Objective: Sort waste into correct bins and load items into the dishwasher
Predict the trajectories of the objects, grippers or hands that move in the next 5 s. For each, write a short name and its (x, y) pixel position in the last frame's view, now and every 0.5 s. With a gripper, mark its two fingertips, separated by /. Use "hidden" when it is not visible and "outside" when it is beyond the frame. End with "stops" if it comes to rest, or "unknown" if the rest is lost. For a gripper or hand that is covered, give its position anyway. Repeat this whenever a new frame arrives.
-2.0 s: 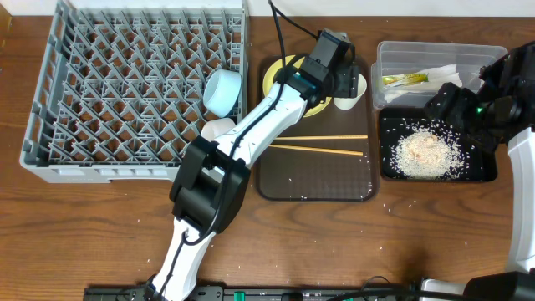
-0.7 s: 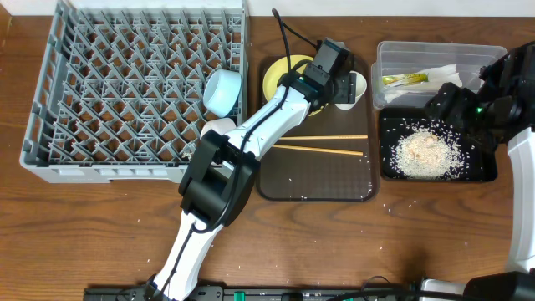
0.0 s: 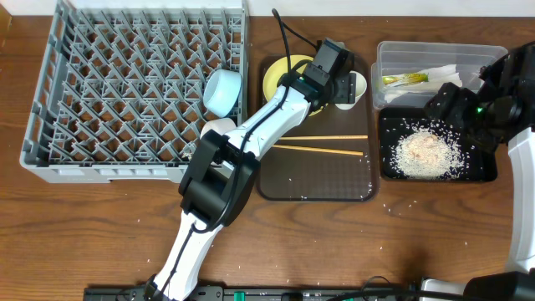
white paper cup: (350, 91) (350, 91) (350, 91) (349, 91) (346, 93) (339, 106) (324, 133) (309, 159) (306, 165) stops
robot's left gripper: (325, 85)/(352, 85) (323, 84)/(350, 84) (321, 82)/(345, 82) (321, 84)/(342, 83) (324, 91)/(334, 91) (324, 96)/(326, 96) (293, 121)/(294, 121) (288, 159)/(289, 159) (279, 158)/(301, 162) (276, 156)/(305, 162) (274, 157)/(304, 164)

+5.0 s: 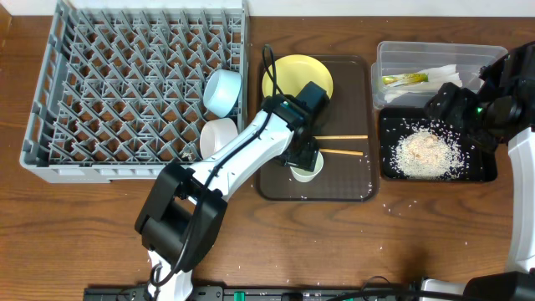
white paper cup: (306, 165) (306, 165) (306, 165) (306, 165) (306, 165) (306, 165) (308, 156) (309, 125) (302, 97) (308, 91) (309, 93)
robot's left gripper: (274, 157)/(304, 164) (265, 142)/(299, 149) (209, 145)/(248, 147) (190, 150)/(231, 150) (154, 143)/(194, 134) (157, 142)/(196, 133) (163, 141)/(201, 132) (185, 133)/(222, 126) (253, 114)/(281, 117) (281, 107)/(293, 118) (280, 106)/(289, 117)
robot's right gripper: (427, 106)/(465, 129) (427, 106)/(465, 129) (425, 94)/(461, 118) (340, 94)/(372, 102) (300, 139)/(332, 142) (314, 157)/(335, 158) (326, 156)/(327, 156) (323, 136)/(323, 136) (316, 89)/(316, 89) (321, 86)/(321, 86) (315, 88)/(315, 88)

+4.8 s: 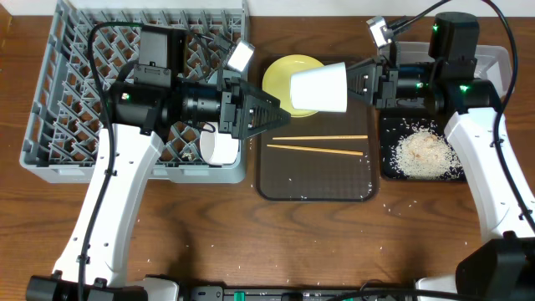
white paper cup: (319, 88) (293, 102) (285, 103) (281, 105) (262, 107) (234, 109) hidden hidden (170, 148) hidden hidden
robot's left gripper: (279, 105)/(289, 116) (281, 106)/(289, 117) (279, 107)/(287, 116) (279, 107)/(286, 115) (252, 111)/(271, 115) (182, 125)/(211, 122) (146, 135)/(177, 131) (151, 143)/(179, 139) (151, 150)/(188, 145) (146, 139)/(188, 131) (190, 117)/(235, 113)
robot's right gripper: (327, 83)/(327, 83) (299, 94)/(299, 94) (289, 96)/(289, 96) (285, 96)/(287, 87) (294, 87)/(320, 82) (304, 92)/(339, 90) (291, 113)/(326, 110) (293, 119)/(329, 115) (293, 120)/(329, 116) (294, 118)/(330, 113) (361, 87)/(403, 90)

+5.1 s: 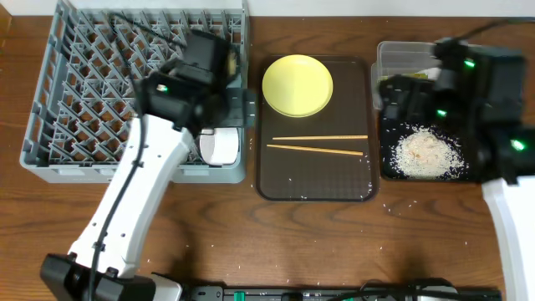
yellow plate: (298, 85) (298, 85) (298, 85) (298, 85) (299, 87) (303, 91) (319, 106) (325, 113) stops
wooden chopstick: (320, 138) (320, 138) (320, 138) (320, 138) (320, 138) (320, 138) (321, 146) (321, 149) stops
robot's left gripper: (205, 112)/(250, 110) (258, 110)/(299, 114) (286, 101)/(325, 108) (294, 94)/(328, 100) (289, 95)/(321, 100) (287, 104)/(318, 110) (308, 121)/(339, 131) (286, 125)/(319, 131) (259, 120)/(289, 114) (271, 129)/(293, 123) (284, 124)/(298, 120)
robot's right gripper: (382, 86)/(426, 92) (411, 90)/(457, 106) (410, 93)/(457, 109) stops

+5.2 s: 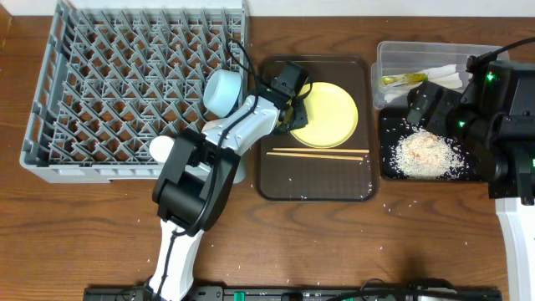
yellow plate: (323, 115) (323, 117) (322, 113) (315, 90) (217, 69) (170, 74) (161, 84) (156, 93) (168, 100) (174, 106) (175, 108)
robot's left gripper: (286, 124)/(296, 121) (290, 123)/(292, 123) (289, 115)/(291, 115) (265, 87)/(267, 87) (164, 76)/(166, 76) (125, 80)/(126, 79) (108, 84)/(110, 84) (108, 97)/(110, 96) (124, 93)/(132, 92) (126, 88)/(158, 88) (182, 83)/(218, 84)

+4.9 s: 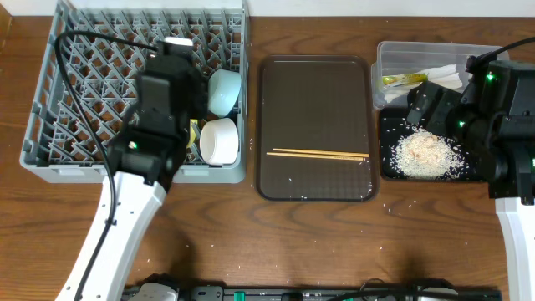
wooden chopstick: (321, 153) (321, 153) (321, 153) (321, 153) (321, 153) (321, 153) (321, 153) (321, 153) (321, 153) (322, 146) (317, 132)
robot's left gripper: (160, 78)/(197, 79) (263, 121)/(293, 125) (294, 111)/(328, 115) (296, 110)/(332, 114) (289, 124)/(321, 121) (289, 127)/(318, 128) (297, 126)/(314, 152) (304, 124)/(317, 151) (304, 127)/(317, 153) (312, 141)/(316, 149) (311, 133)/(312, 134)

